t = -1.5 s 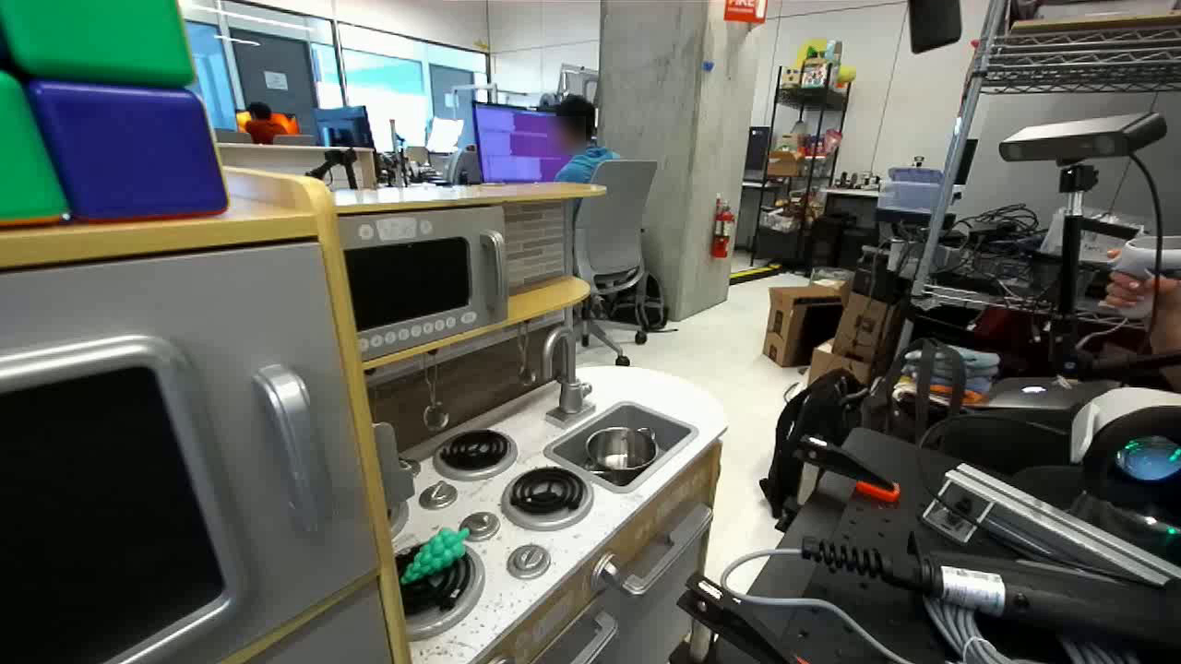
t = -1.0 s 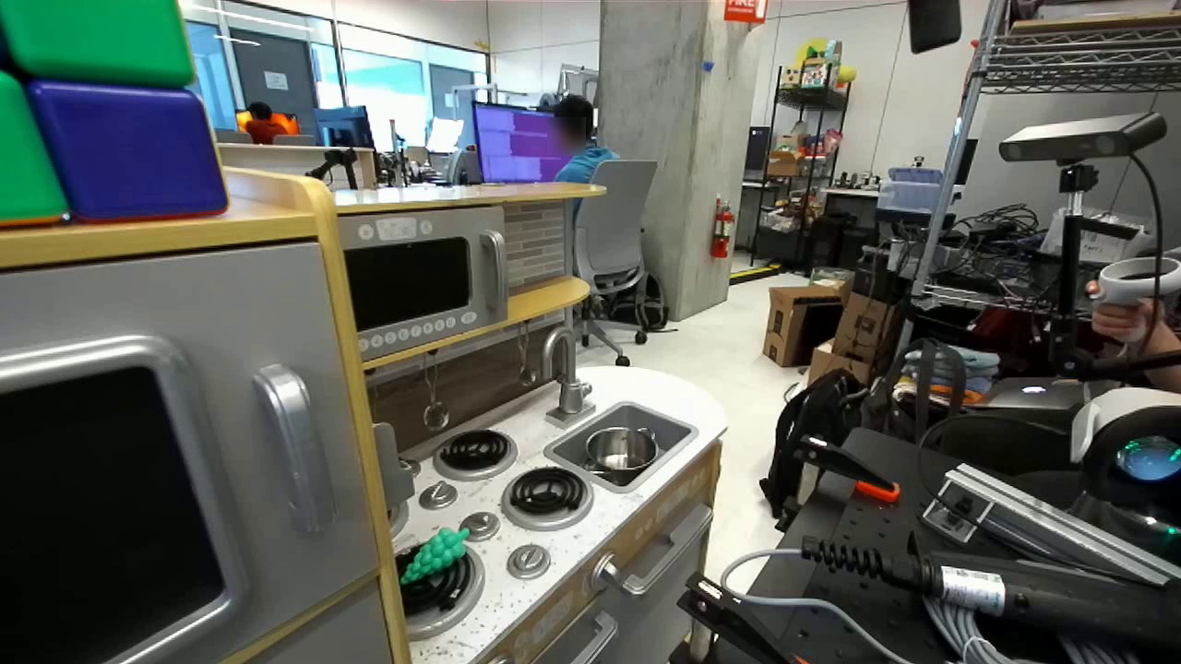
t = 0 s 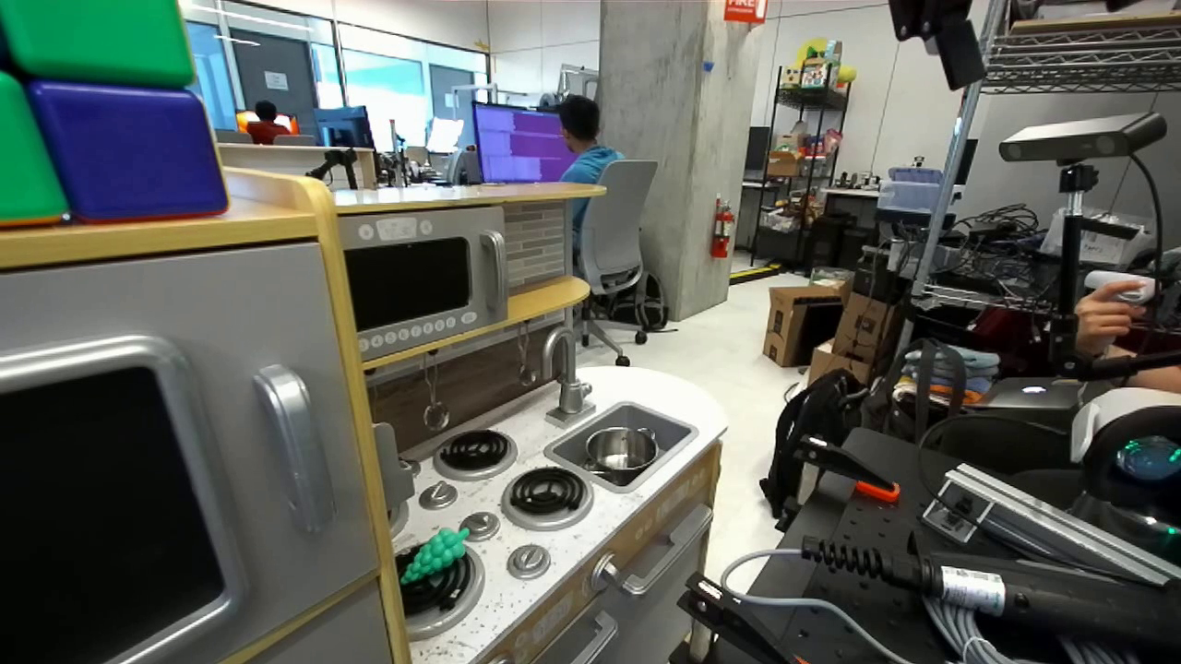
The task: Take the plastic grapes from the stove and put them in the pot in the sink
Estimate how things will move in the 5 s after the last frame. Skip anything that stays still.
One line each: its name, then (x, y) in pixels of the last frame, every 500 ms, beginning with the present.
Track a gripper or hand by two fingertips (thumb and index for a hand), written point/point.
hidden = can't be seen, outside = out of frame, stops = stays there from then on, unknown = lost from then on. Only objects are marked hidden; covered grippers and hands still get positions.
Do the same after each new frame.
human hand holding a controller: (1107, 282)/(1142, 284) outside outside (1035, 386)/(1006, 405) (992, 419)/(969, 429) (1093, 290)/(1063, 297) (1136, 303)/(1115, 320) (1145, 290)/(1127, 305) (1141, 276)/(1120, 292) (1136, 267)/(1113, 287) (1128, 269)/(1100, 293)
gripper: (974, 80)/(1125, 6) (946, 88)/(1091, 28) (772, 158)/(841, 156) (672, 174)/(690, 201) (620, 275)/(609, 310) (603, 322)/(580, 360) (596, 327)/(570, 365) (539, 401)/(521, 447) (576, 411)/(589, 453) (576, 381)/(605, 418) (562, 391)/(590, 430)

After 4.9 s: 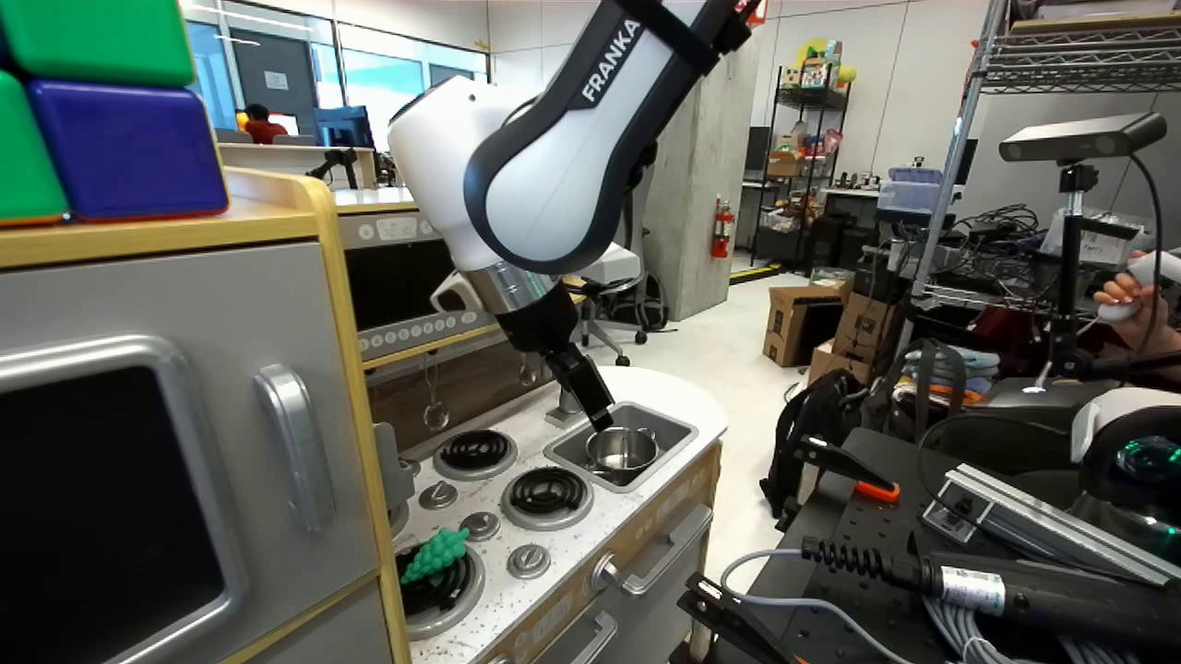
green plastic grapes: (436, 553) (436, 553) (436, 553) (436, 553) (434, 554) (440, 549) (464, 530) (487, 510) (561, 468) (638, 424) (659, 408)
human hand holding a controller: (1133, 260)/(1107, 284) (1112, 293)/(1082, 316) (1092, 326)/(1056, 349) (1067, 360)/(1038, 378) (1054, 378)/(1030, 394) (1068, 363)/(1042, 382) (1111, 313)/(1084, 333) (1154, 263)/(1127, 284) (1138, 289)/(1114, 308) (1117, 320)/(1098, 337) (1089, 341)/(1070, 355)
gripper: (574, 385)/(603, 422) (517, 434)/(541, 480) (497, 487)/(523, 534) (455, 492)/(478, 539) (445, 520)/(468, 566) (449, 531)/(466, 565) (454, 537)/(465, 558) (498, 500)/(506, 520) (594, 427)/(596, 444) (663, 408)/(660, 425) (682, 396)/(675, 411)

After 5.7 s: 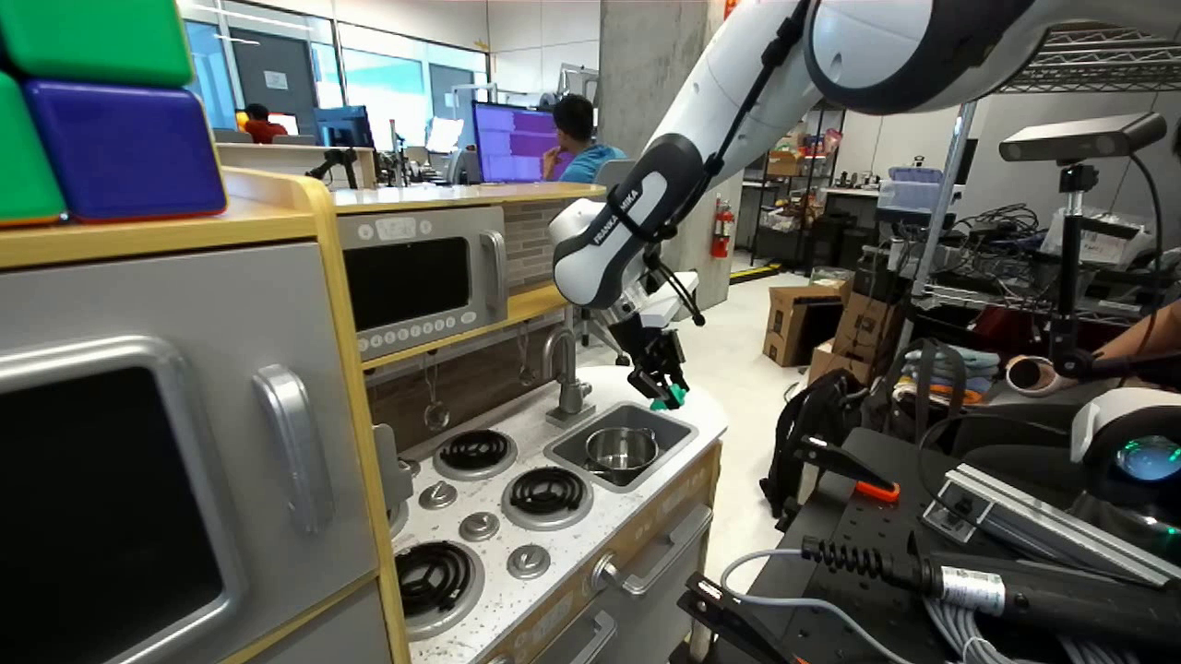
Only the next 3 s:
green plastic grapes: (668, 397) (636, 441) (626, 456) stops
human hand holding a controller: (1048, 365)/(1030, 374) (1041, 361)/(1021, 372) (1081, 326)/(1064, 341) (1143, 276)/(1131, 296) (1177, 251)/(1170, 273) outside outside
gripper: (685, 391)/(677, 406) (676, 396)/(667, 413) (666, 378)/(647, 410) (640, 395)/(623, 427) (600, 414)/(586, 447) (571, 393)/(557, 430) unknown

